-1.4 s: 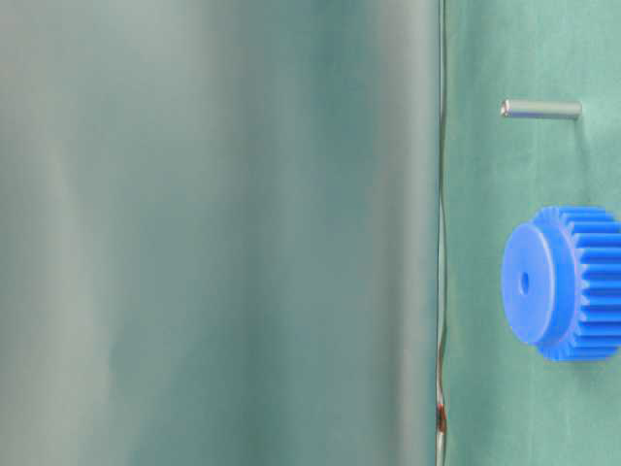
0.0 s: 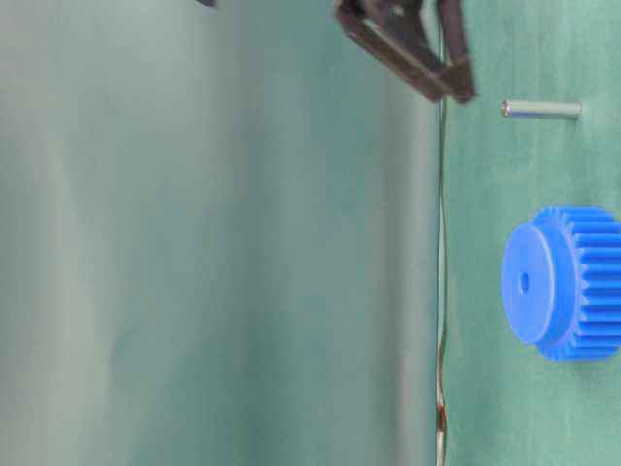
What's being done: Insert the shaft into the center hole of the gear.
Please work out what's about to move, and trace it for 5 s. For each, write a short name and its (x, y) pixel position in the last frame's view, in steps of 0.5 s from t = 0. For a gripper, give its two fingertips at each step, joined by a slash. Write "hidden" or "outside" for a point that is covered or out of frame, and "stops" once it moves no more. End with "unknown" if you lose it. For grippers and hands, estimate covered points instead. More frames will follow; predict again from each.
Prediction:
silver metal shaft: (541, 110) (541, 110) (541, 110) (528, 111) (471, 121) (446, 167) (441, 281) (474, 282) (487, 282) (482, 283) (481, 288)
robot's right gripper: (431, 152)/(416, 136) (489, 165)/(468, 145) (497, 157)/(492, 153) (490, 159)/(485, 154) (427, 153)/(424, 149) (413, 212)/(410, 208) (410, 313)/(407, 307) (454, 312)/(450, 305) (457, 317)/(452, 310) (446, 322)/(442, 315) (443, 327)/(439, 320)

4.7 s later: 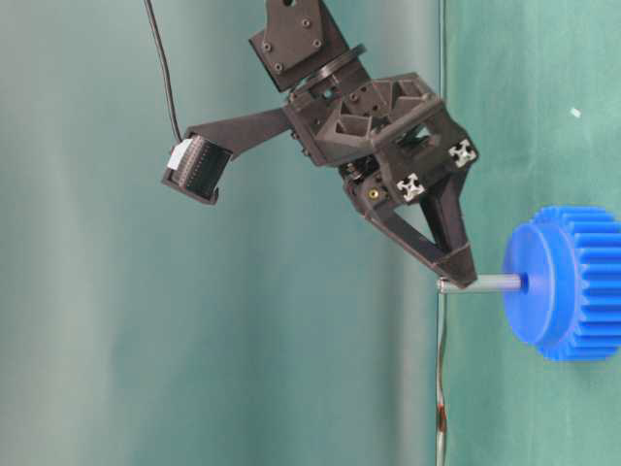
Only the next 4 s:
silver metal shaft: (479, 283) (475, 290) (460, 293) (485, 290) (487, 282) (489, 282) (518, 281) (531, 285) (544, 285)
robot's right gripper: (438, 323)/(434, 315) (441, 328)/(437, 321) (418, 329)/(415, 321) (456, 326)/(451, 318) (452, 317)/(448, 310) (453, 317)/(448, 310) (481, 314)/(476, 307) (496, 320)/(490, 313) (503, 330)/(485, 304)

